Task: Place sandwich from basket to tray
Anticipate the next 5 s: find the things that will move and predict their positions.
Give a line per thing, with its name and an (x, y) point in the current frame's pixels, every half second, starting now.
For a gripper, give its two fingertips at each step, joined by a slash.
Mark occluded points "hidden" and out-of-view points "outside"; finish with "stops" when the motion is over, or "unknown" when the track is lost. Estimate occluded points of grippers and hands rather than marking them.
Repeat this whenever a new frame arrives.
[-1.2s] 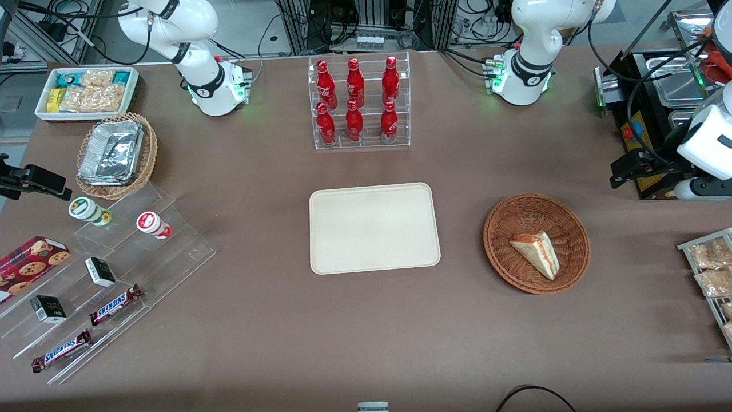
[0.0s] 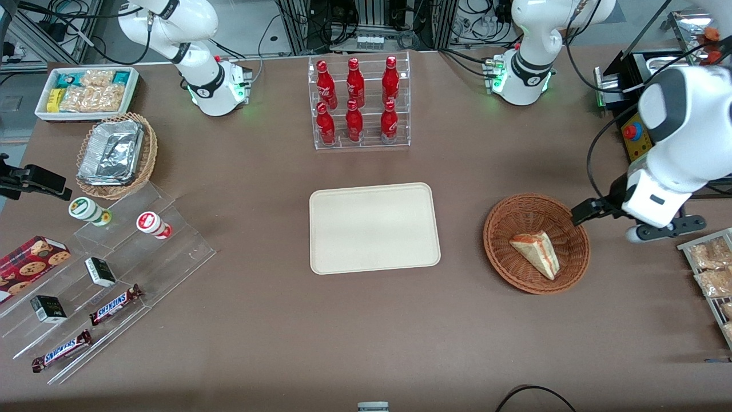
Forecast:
triangular sandwich: (536, 253) (536, 253) (536, 253) (536, 253) (538, 255) (530, 253) (501, 242) (433, 237) (387, 232) (369, 229) (368, 227)
gripper: (574, 223)/(610, 214) (541, 236)/(565, 218) (533, 238)/(554, 219) (528, 246)/(548, 227) (533, 250)/(542, 241) (546, 244)/(552, 239) (495, 225)/(501, 223) (424, 213)/(430, 212) (380, 213)/(385, 213) (365, 214)/(369, 214) (355, 215)/(376, 214)

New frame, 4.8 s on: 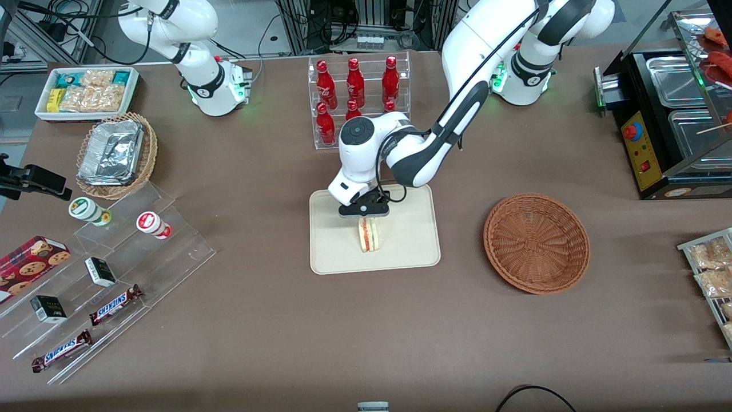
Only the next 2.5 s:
gripper: (361, 214)/(372, 214) (355, 213)/(386, 209) (421, 211)/(458, 197) (521, 185)/(564, 175) (603, 167)/(649, 166) (625, 165)/(673, 167)

